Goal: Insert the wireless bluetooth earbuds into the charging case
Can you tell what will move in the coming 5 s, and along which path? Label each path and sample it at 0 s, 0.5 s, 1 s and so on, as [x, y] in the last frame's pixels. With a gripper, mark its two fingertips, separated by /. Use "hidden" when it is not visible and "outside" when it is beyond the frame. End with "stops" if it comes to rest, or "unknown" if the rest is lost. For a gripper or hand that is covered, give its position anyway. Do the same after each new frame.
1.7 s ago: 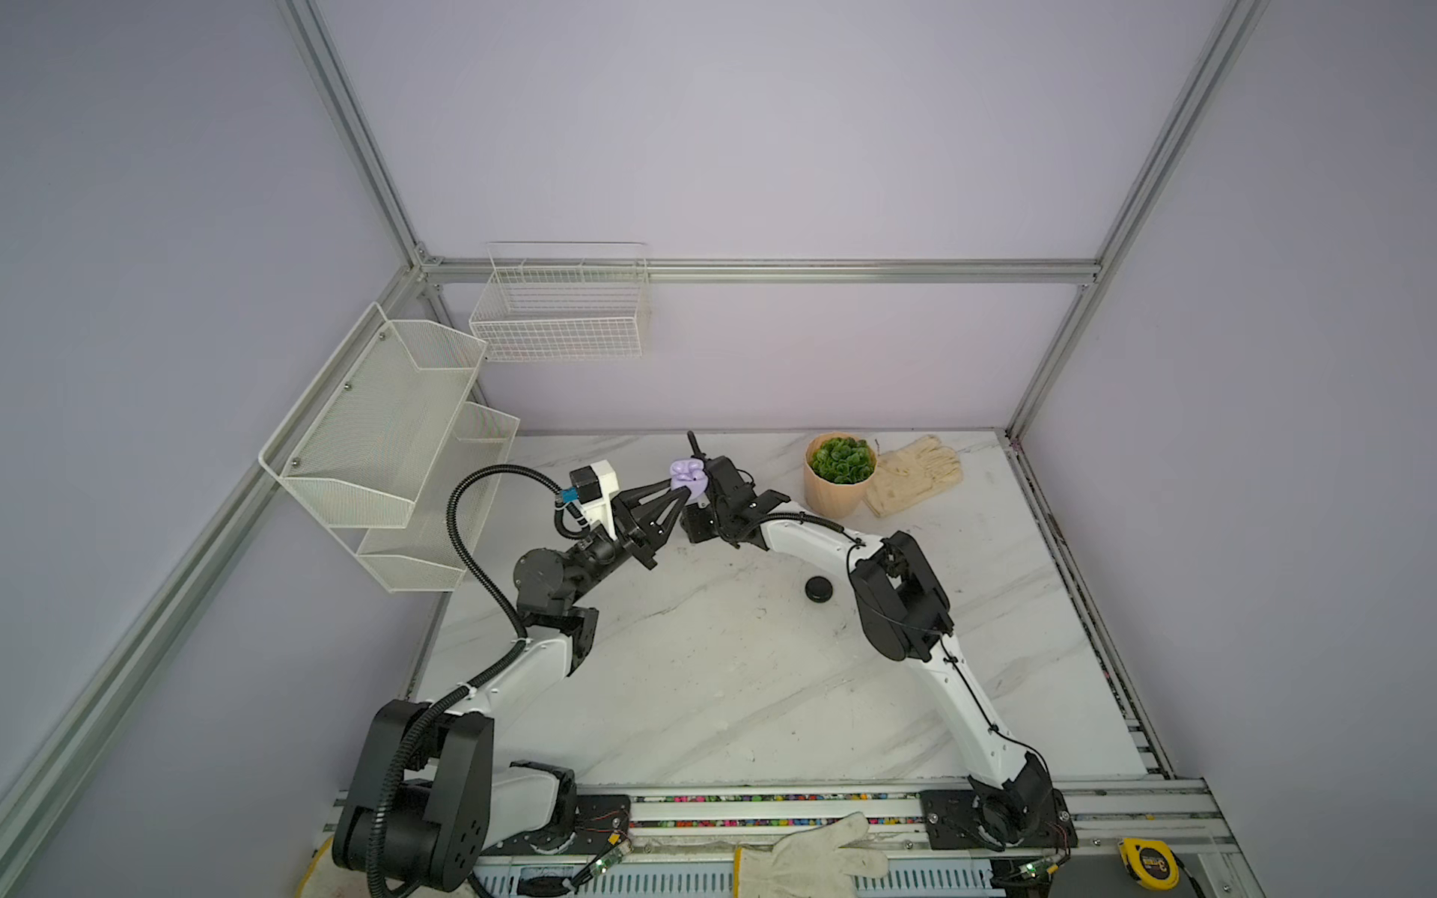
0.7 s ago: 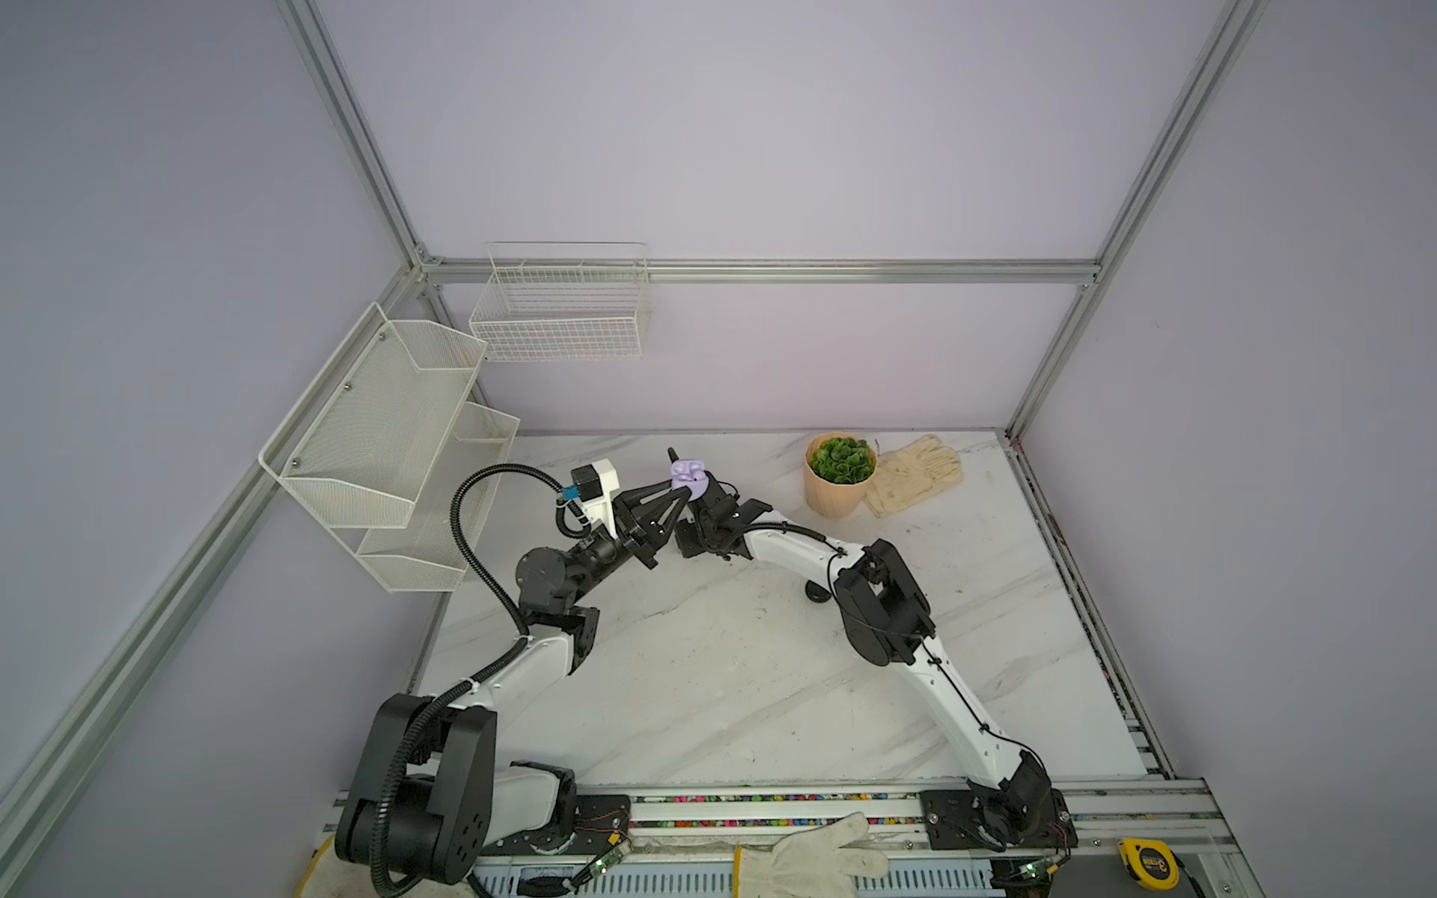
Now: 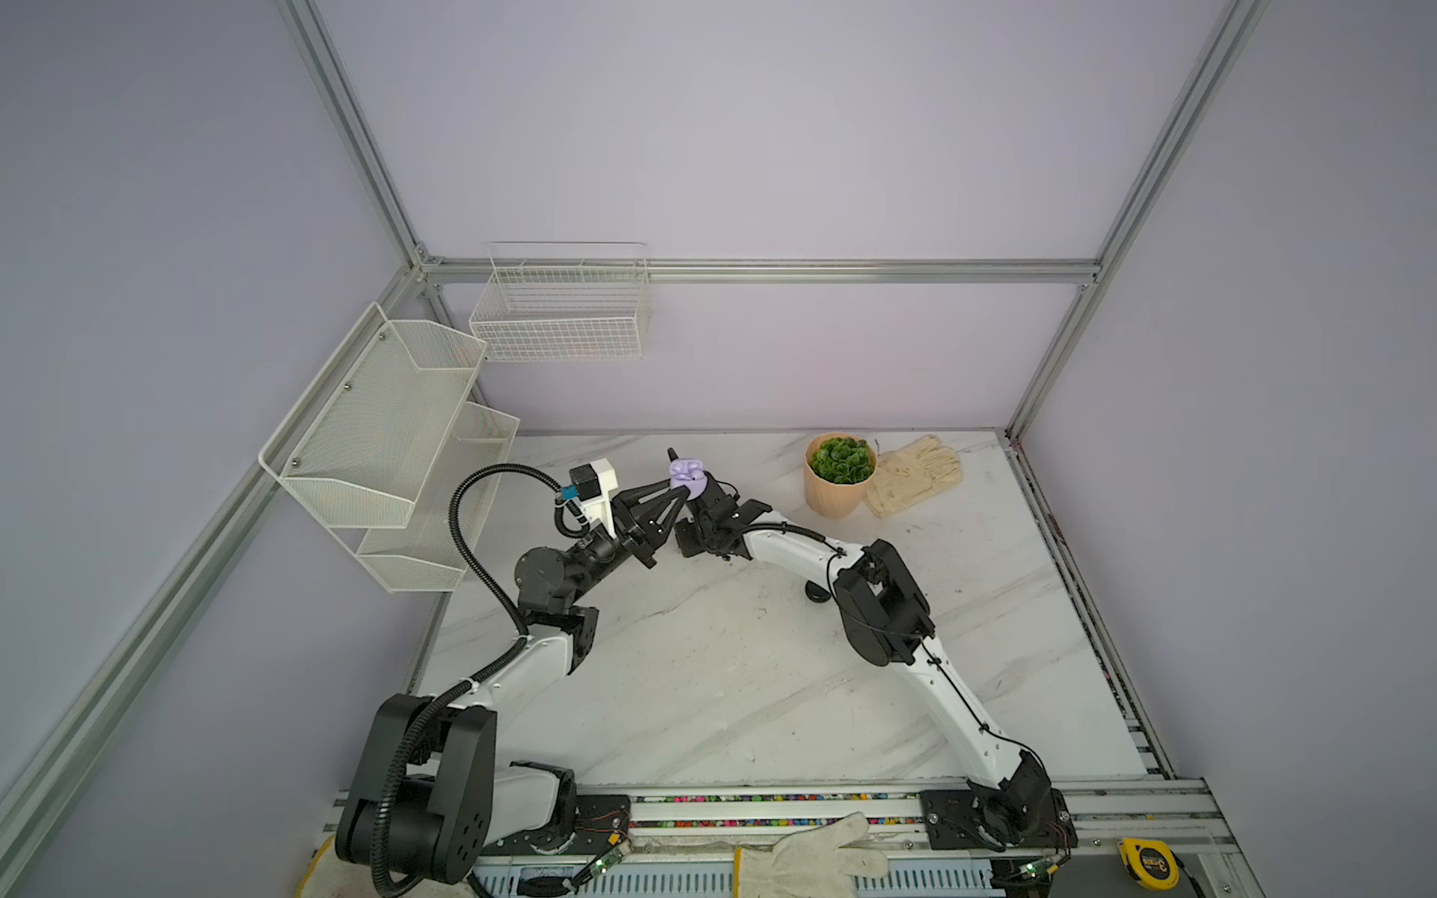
purple earbud charging case: [687, 478] [689, 479] [691, 480] [694, 483] [706, 484] stops
robot's left gripper: [680, 482]/[686, 489] [682, 485]/[687, 491] [684, 486]/[689, 492] [687, 488]/[691, 494] [700, 487]/[703, 493] stops
robot's right gripper: [683, 535]/[691, 532] [692, 539]/[699, 537] [709, 538]/[716, 536] [741, 493]/[749, 491] [757, 427]/[765, 424] [719, 442]/[726, 438] [712, 456]/[718, 451] [705, 461]/[711, 456] [699, 464]/[705, 459] stops

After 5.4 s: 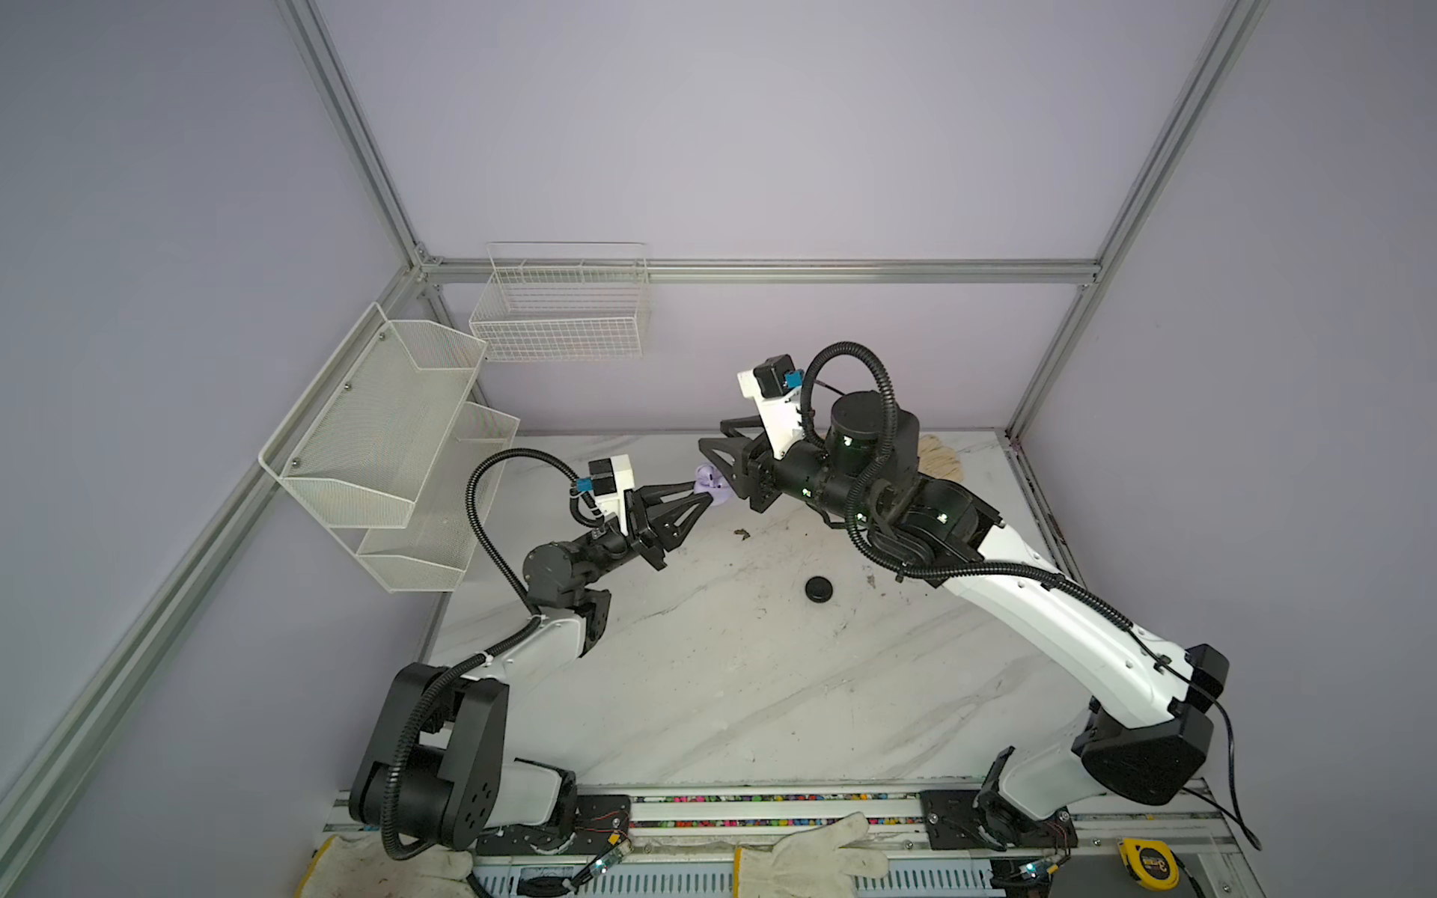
purple earbud charging case: [712, 483] [713, 492] [715, 498] [716, 501] [716, 502] [718, 501] [725, 511] [731, 521] [731, 523] [730, 523] [735, 543]
robot's left gripper: [706, 487]/[709, 496] [707, 494]/[710, 505] [711, 501]/[714, 513] [712, 503]/[715, 515] [711, 502]/[714, 514] [711, 500]/[714, 511] [717, 513]/[719, 524] [724, 521]/[726, 533] [725, 523]/[726, 535] [722, 517]/[724, 528] [719, 529]/[721, 537]
robot's right gripper: [699, 445]/[719, 429] [710, 473]/[724, 460] [703, 480]/[713, 470] [699, 486]/[705, 480] [702, 486]/[708, 481] [706, 489]/[717, 478] [745, 484]/[761, 461] [727, 508]/[735, 492] [729, 511]/[733, 499] [734, 514]/[736, 504] [771, 542]/[784, 523]

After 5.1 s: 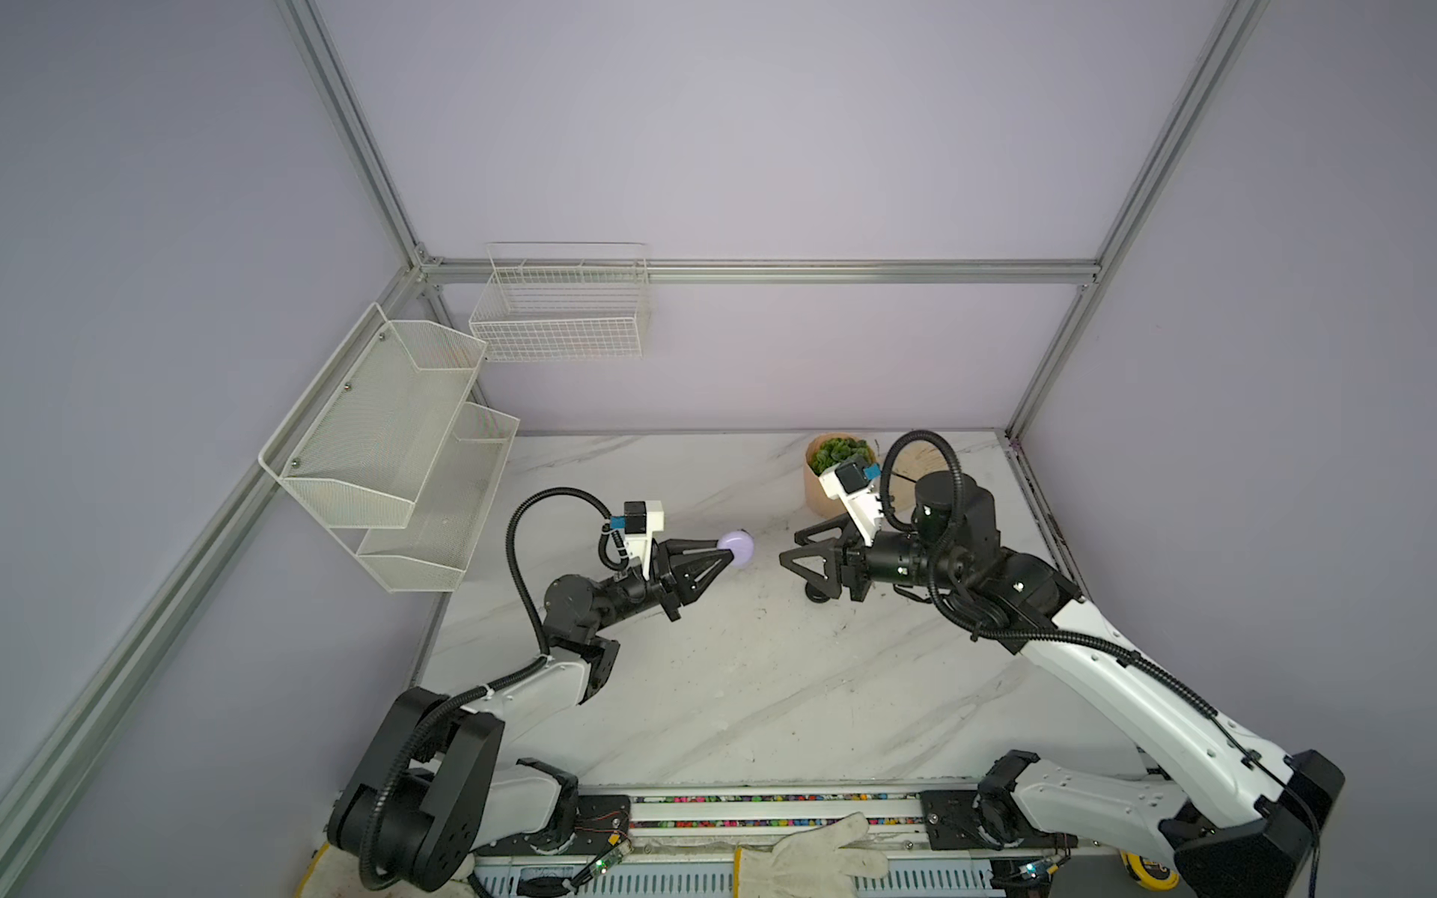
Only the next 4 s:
purple earbud charging case: [736, 548] [795, 601] [800, 622] [813, 622] [822, 631] stops
robot's left gripper: [728, 545]/[730, 553] [788, 606]/[794, 609] [788, 626]/[794, 625] [806, 626]/[812, 623] [813, 635]/[819, 631] [807, 632]/[825, 616] [749, 604]/[795, 594] [572, 531]/[629, 537] [548, 549]/[603, 548]
robot's right gripper: [782, 556]/[796, 537] [817, 549]/[840, 549] [836, 553]/[853, 553] [846, 541]/[865, 541] [848, 537]/[867, 536] [847, 537]/[866, 537] [873, 520]/[903, 521] [908, 530]/[947, 532] [910, 512]/[963, 516]

